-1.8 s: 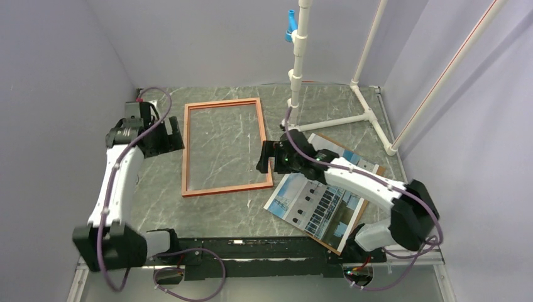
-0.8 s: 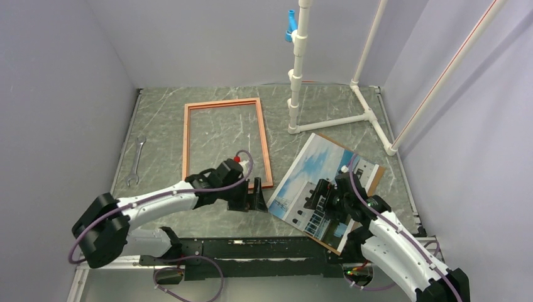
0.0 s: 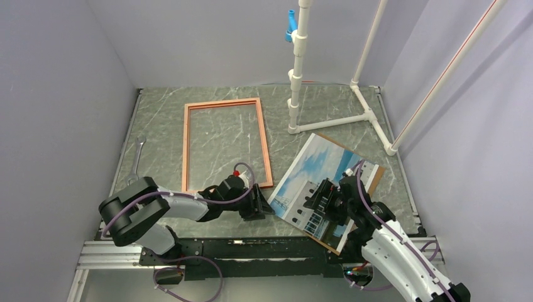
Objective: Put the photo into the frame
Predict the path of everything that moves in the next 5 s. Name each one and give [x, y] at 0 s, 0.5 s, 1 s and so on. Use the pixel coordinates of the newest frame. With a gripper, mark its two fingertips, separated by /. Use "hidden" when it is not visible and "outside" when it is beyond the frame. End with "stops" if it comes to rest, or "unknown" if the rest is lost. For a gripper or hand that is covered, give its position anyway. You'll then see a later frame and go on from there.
photo print of a building: [324, 189] [324, 189] [324, 189] [319, 187] [304, 188] [293, 193] [293, 193] [293, 193] [263, 157] [216, 132] [214, 144]
robot's left gripper: [265, 216]/[274, 212] [265, 214]/[271, 210] [265, 207]/[266, 207] [265, 204]/[265, 204] [250, 191]/[250, 191] [220, 204]/[238, 199] [235, 209]/[244, 204] [243, 202]/[244, 201] [240, 172]/[240, 172] [197, 114]/[197, 114] [256, 188]/[256, 188]
robot's right gripper: [305, 205]/[323, 216] [306, 200]/[324, 211] [307, 200]/[325, 211] [307, 198]/[326, 208] [305, 199]/[323, 208] [303, 198]/[322, 206] stops

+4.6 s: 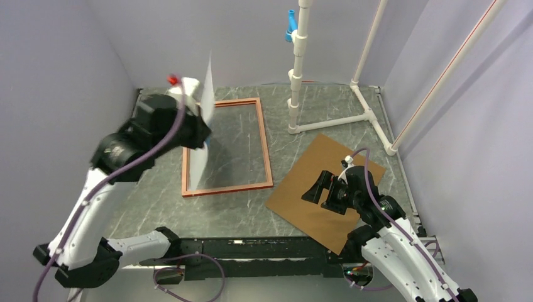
photo print of a building: [202, 128] [218, 150] [234, 173] [238, 179] [238, 179] [238, 178] [236, 166] [234, 154] [231, 148] [229, 144] [226, 142]
robot's left gripper: [212, 131]/[212, 131] [265, 201]/[265, 201] [259, 207]/[278, 219] [247, 210]/[264, 215] [220, 196]/[235, 196] [218, 183]/[231, 187] [211, 182]/[227, 185] [183, 190]/[206, 188] [173, 193]/[198, 191] [175, 197]/[199, 195] [175, 198]/[199, 196]
robot's right gripper: [303, 197]/[321, 205] [302, 195]/[321, 203] [298, 195]/[315, 203] [285, 191]/[300, 198] [273, 189]/[282, 194] [268, 188]/[269, 190] [267, 183]/[267, 183] [261, 158]/[262, 158] [259, 147]/[259, 147] [259, 145]/[259, 145] [256, 142]/[256, 142]

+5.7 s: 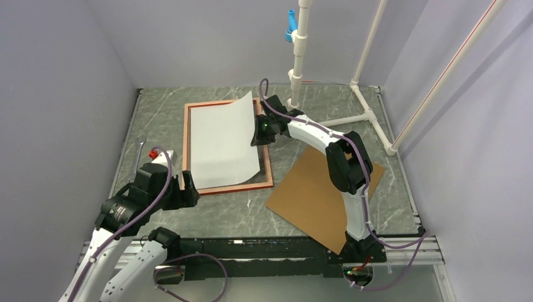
robot's left gripper: [175, 197]/[198, 195] [175, 197]/[198, 195] [176, 199]/[199, 197] [188, 203]/[211, 202] [222, 207]/[240, 205] [250, 213]/[265, 209] [261, 212]/[272, 207] [273, 211]/[278, 207] [274, 208]/[275, 207] [277, 203]/[277, 203] [262, 202]/[262, 202]
robot's right gripper: [252, 145]/[252, 145] [248, 146]/[251, 147] [245, 146]/[264, 148] [260, 162]/[281, 162] [284, 183]/[304, 187] [310, 188]/[330, 198] [331, 184]/[351, 201] [329, 185]/[349, 202] [328, 185]/[348, 201] [328, 185]/[348, 200] [324, 184]/[344, 198]

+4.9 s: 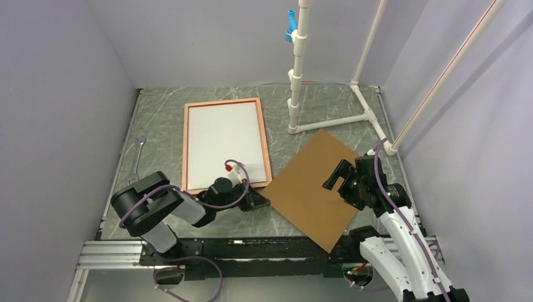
brown backing board: [322, 185] [300, 182] [297, 184] [296, 184] [295, 181] [294, 180] [296, 178] [298, 178] [292, 176] [270, 165] [261, 159]
robot's left gripper: [269, 201]/[269, 201] [245, 193]/[245, 193] [213, 198]/[230, 190] [220, 182]/[242, 182] [244, 170]/[262, 172] [245, 162]/[264, 164] [252, 166]/[264, 166] [266, 170]/[275, 174] [269, 176]/[270, 176] [243, 168]/[243, 168] [227, 167]/[227, 167]
robot's right gripper: [325, 185]/[345, 199] [320, 187]/[340, 200] [314, 198]/[332, 213] [313, 198]/[330, 214] [309, 193]/[326, 208] [308, 194]/[325, 208] [308, 195]/[325, 207] [308, 200]/[327, 210] [307, 199]/[325, 208] [306, 189]/[322, 199] [300, 183]/[309, 193]

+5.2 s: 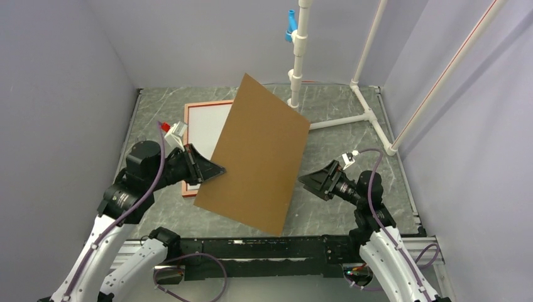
brown backing board: [257, 157] [264, 163] [267, 162] [271, 160] [281, 159] [304, 157] [319, 162] [313, 172] [302, 176] [293, 172] [287, 170]
robot's left gripper: [224, 168]/[224, 168] [227, 174]/[227, 174] [228, 174]/[229, 174] [228, 175]/[228, 175] [218, 179]/[231, 175] [202, 182]/[222, 177] [202, 185]/[223, 182] [204, 189]/[224, 185] [204, 189]/[224, 187] [203, 192]/[224, 188] [212, 186]/[230, 183]
robot's right gripper: [299, 177]/[304, 185] [300, 175]/[300, 181] [303, 177]/[300, 179] [304, 179]/[303, 179] [306, 173]/[306, 173] [326, 160]/[326, 160] [335, 157]/[335, 157] [326, 167]/[327, 167] [314, 165]/[314, 165] [297, 161]/[298, 161] [274, 156]/[293, 156]

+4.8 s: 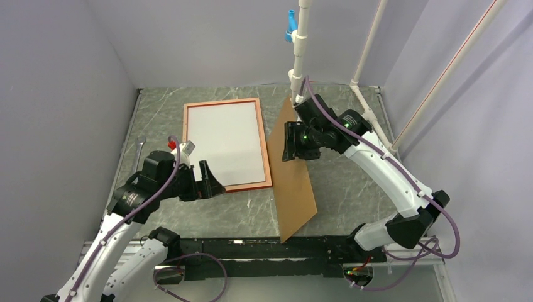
brown backing board: [290, 170] [283, 169] [271, 169] [257, 175] [256, 178] [255, 182] [258, 173] [263, 164] [267, 159] [271, 159] [273, 164]
robot's left gripper: [205, 192]/[225, 189] [224, 172]/[238, 168] [237, 156]/[248, 151] [242, 158]/[254, 153] [240, 162]/[240, 162] [235, 168]/[235, 168] [229, 157]/[229, 157] [228, 159]/[228, 159] [221, 150]/[221, 150] [224, 153]/[224, 153] [223, 156]/[225, 155]
robot's right gripper: [283, 159]/[296, 159] [268, 151]/[288, 152] [257, 159]/[274, 160] [255, 160]/[269, 160] [260, 168]/[276, 168] [276, 176]/[294, 178] [298, 177]/[314, 184] [304, 169]/[312, 173] [311, 154]/[314, 156] [312, 162]/[310, 162] [309, 167]/[309, 167]

